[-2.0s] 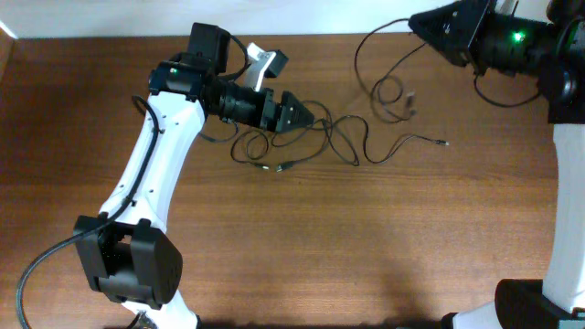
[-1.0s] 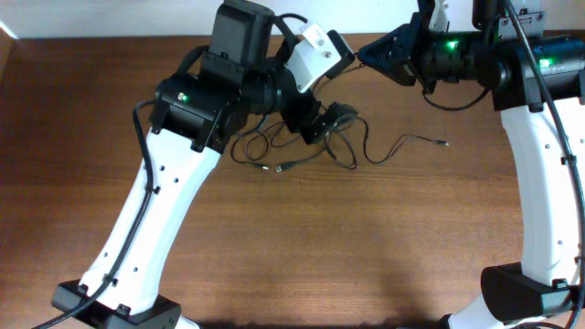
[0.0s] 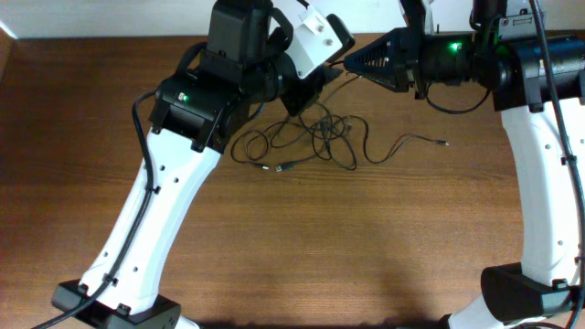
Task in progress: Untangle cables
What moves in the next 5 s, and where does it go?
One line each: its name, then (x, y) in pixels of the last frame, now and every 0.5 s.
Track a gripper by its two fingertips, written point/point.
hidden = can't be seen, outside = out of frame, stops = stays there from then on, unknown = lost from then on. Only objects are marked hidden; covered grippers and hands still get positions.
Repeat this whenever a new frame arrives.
long black cable: (329, 122) (340, 126) (322, 109) (306, 97) (299, 101) (302, 101) (294, 93) (290, 92) (285, 92) (286, 86) (280, 84)
robot's left gripper: (328, 56)/(337, 70) (336, 63)/(336, 63) (300, 17)/(300, 17) outside outside outside outside outside outside outside (181, 34)/(181, 34)
robot's right gripper: (346, 64)/(346, 64) (346, 54)/(355, 66) (352, 68)/(381, 86) (342, 79)/(374, 94) (316, 93)/(349, 100) (301, 97)/(333, 105) (295, 95)/(327, 103) (289, 103)/(320, 110) (297, 108)/(328, 115) (348, 99)/(382, 106) (397, 92)/(430, 103)

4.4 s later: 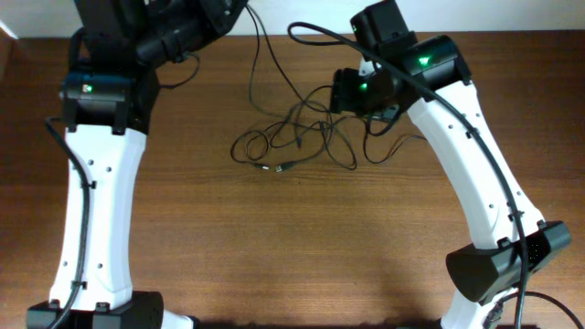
long black cable: (285, 88) (291, 80) (239, 99) (187, 117) (177, 114) (152, 88) (147, 61) (161, 63) (124, 79) (106, 83) (102, 84)
robot's left gripper: outside (190, 28)/(190, 28) (157, 28)/(157, 28) (143, 30)/(143, 30) (114, 6)/(114, 6) outside outside outside (43, 57)/(72, 35) (31, 100)/(61, 72) (65, 91)/(95, 63)
robot's right gripper: (336, 101)/(370, 107) (391, 93)/(425, 103) (405, 92)/(439, 104) (410, 85)/(448, 103) (408, 91)/(448, 109) (399, 100)/(438, 116) (396, 101)/(436, 116) (395, 103)/(435, 118) (395, 106)/(435, 122) stops

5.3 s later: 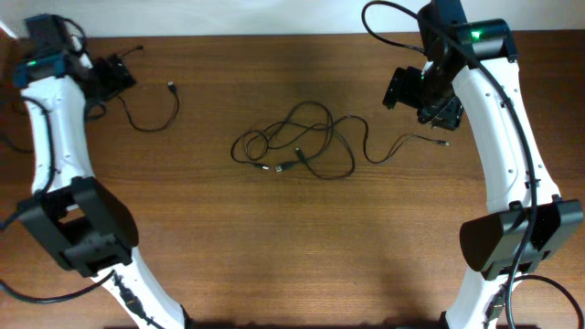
long black cable: (102, 84) (102, 84) (102, 84) (102, 84) (102, 84) (102, 84) (98, 83) (75, 75) (67, 80) stops
robot's left gripper: (92, 106)/(129, 81) (88, 113)/(114, 80) (98, 81)/(100, 80) (74, 83)/(81, 56) (99, 89)/(116, 55) (102, 125)/(121, 92) (107, 79)/(107, 79) (31, 44)/(31, 44) (86, 115)/(88, 88) (123, 112)/(128, 82) (84, 98)/(108, 69)
robot's right gripper: (391, 106)/(432, 122) (383, 103)/(426, 119) (383, 103)/(426, 119) (383, 101)/(425, 117) (382, 102)/(424, 118) stops

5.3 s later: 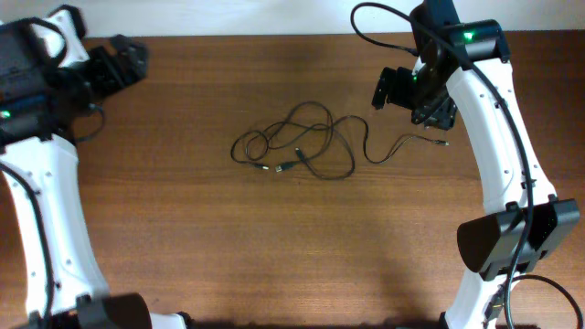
thick black USB cable: (311, 143) (311, 143) (311, 143) (311, 143) (311, 143) (312, 142) (315, 141) (319, 139) (346, 108) (346, 69) (340, 64)
thin black USB cable: (324, 142) (324, 142) (324, 142) (324, 142) (324, 142) (324, 142) (324, 142) (324, 142) (329, 138) (320, 125) (317, 132)
robot's left gripper: (108, 72)/(146, 51) (187, 90)/(233, 83) (219, 107)/(268, 108) (221, 120)/(269, 119) (250, 121)/(291, 132) (283, 130)/(315, 150) (298, 144)/(319, 160) (306, 145)/(306, 145) (326, 65)/(326, 65) outside outside
robot's right gripper: (378, 105)/(423, 121) (378, 108)/(424, 124) (378, 108)/(424, 124) (378, 108)/(424, 123) (378, 106)/(423, 122) (418, 104)/(461, 126) (431, 112)/(475, 132) (431, 113)/(475, 133) (422, 115)/(465, 134) (402, 115)/(442, 133) (374, 95)/(410, 112)

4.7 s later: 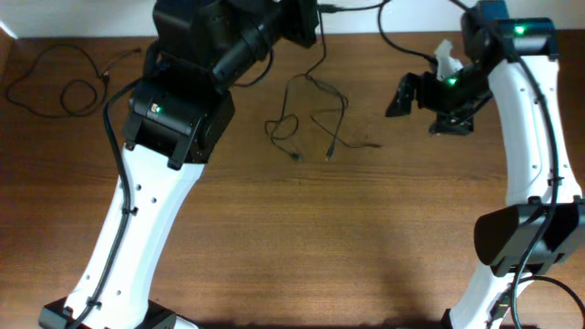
thick black USB cable: (335, 57) (344, 68) (333, 65) (314, 49) (316, 57) (266, 57) (210, 80) (154, 110) (149, 132) (175, 151) (190, 163)
thin black USB cable: (311, 119) (321, 141) (305, 138) (293, 101) (307, 126) (290, 214) (287, 235) stops
robot's left gripper: outside outside outside outside outside outside outside (113, 16)/(113, 16) (109, 77)/(112, 77) (169, 114)/(173, 114) (145, 133)/(188, 133)
robot's right gripper: (386, 113)/(426, 128) (362, 79)/(391, 99) (347, 71)/(365, 94) (310, 64)/(328, 79) (333, 64)/(369, 82) (315, 73)/(343, 91) (322, 83)/(355, 100) (326, 89)/(361, 106) stops

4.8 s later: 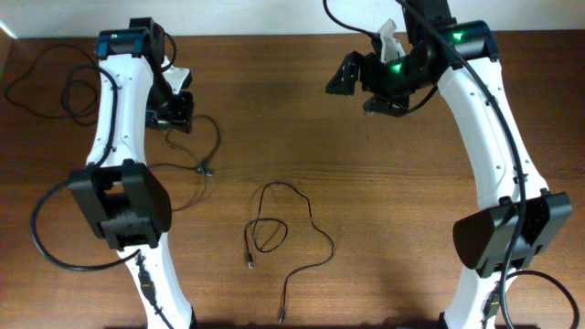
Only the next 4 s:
thick black USB cable: (190, 163) (190, 164) (190, 165) (188, 165) (187, 166) (186, 166) (186, 166) (176, 139) (188, 93)
robot's left gripper: (167, 130)/(190, 132) (152, 143)/(194, 140) (176, 152)/(218, 146) (172, 190)/(214, 179) (197, 189)/(229, 185) (195, 188)/(209, 186) (202, 192)/(202, 192) (179, 113)/(179, 113) (148, 9)/(148, 9)

